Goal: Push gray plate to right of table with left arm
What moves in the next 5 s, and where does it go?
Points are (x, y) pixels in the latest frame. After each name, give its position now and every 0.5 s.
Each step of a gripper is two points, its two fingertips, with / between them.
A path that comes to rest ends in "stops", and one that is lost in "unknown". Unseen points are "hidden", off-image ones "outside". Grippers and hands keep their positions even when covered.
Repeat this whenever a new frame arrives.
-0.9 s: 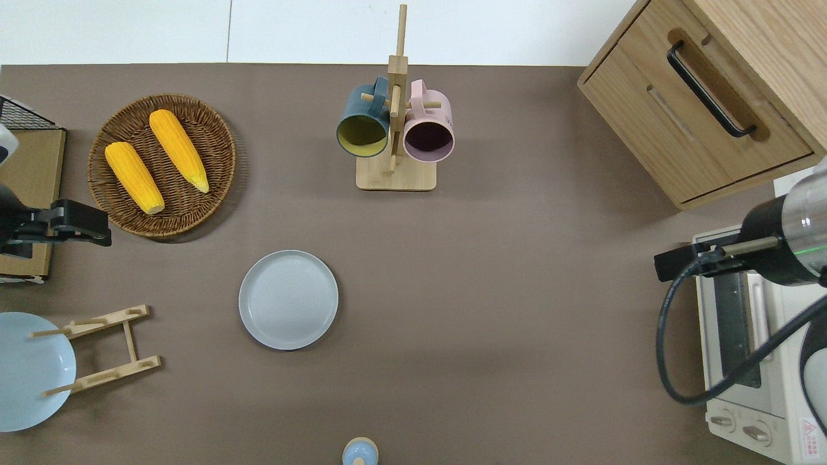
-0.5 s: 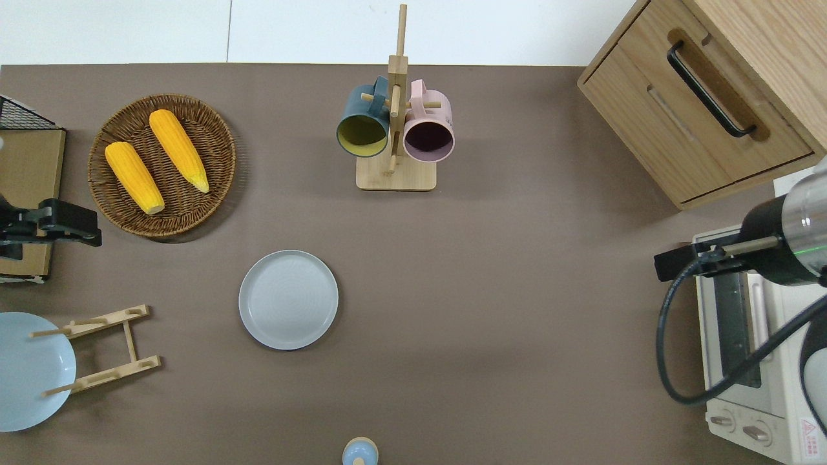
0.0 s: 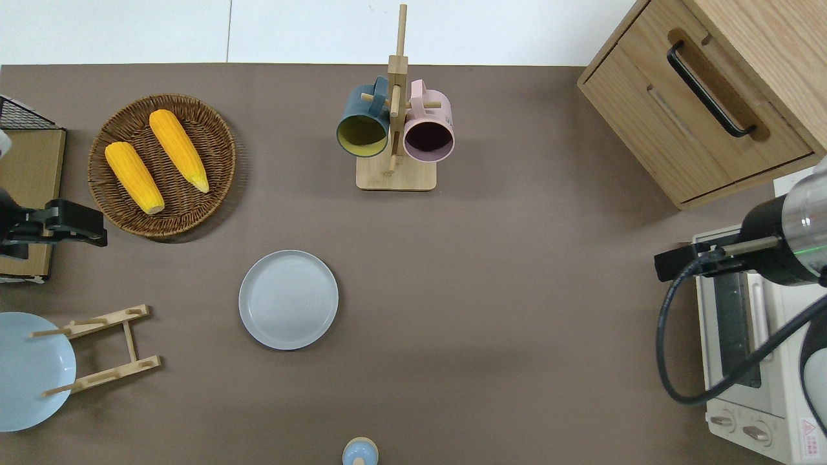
gray plate: (288, 300) (288, 300) (288, 300) (288, 300) (288, 300) (288, 300) (291, 295) (304, 292) (321, 291) (340, 290) (382, 306)
robot's left gripper: (104, 240)/(31, 253) (122, 247)/(53, 260) (164, 266)/(102, 279) (222, 273)/(167, 285) (241, 291)/(191, 300) (262, 296)/(218, 304) (253, 299)/(241, 302) (249, 299)/(247, 300) (252, 300)/(250, 300) (300, 305)/(298, 306) (354, 323)/(351, 324)

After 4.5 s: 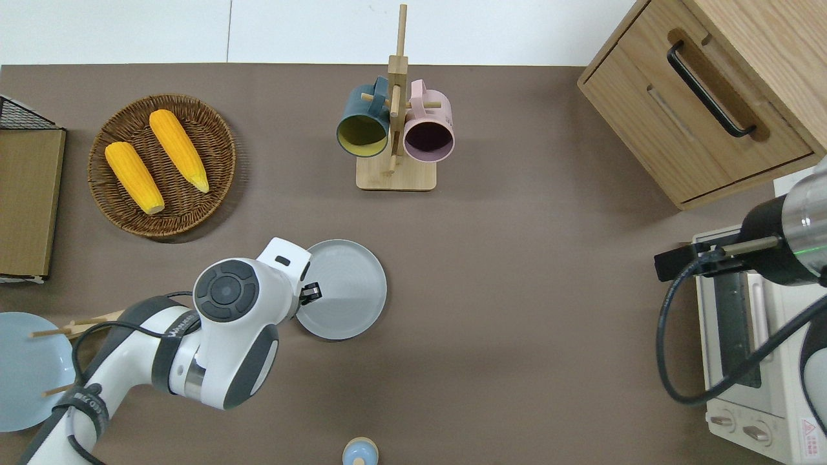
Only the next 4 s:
gray plate: (337, 289) (379, 305) (421, 320) (458, 335) stops
robot's left gripper: (297, 305)/(294, 305) (349, 322)/(346, 323) (396, 339)/(394, 340) (418, 357)/(415, 359) (426, 350)/(400, 363) (431, 341)/(387, 361) (387, 311)/(337, 331) (299, 265)/(239, 287) (169, 249)/(99, 268)

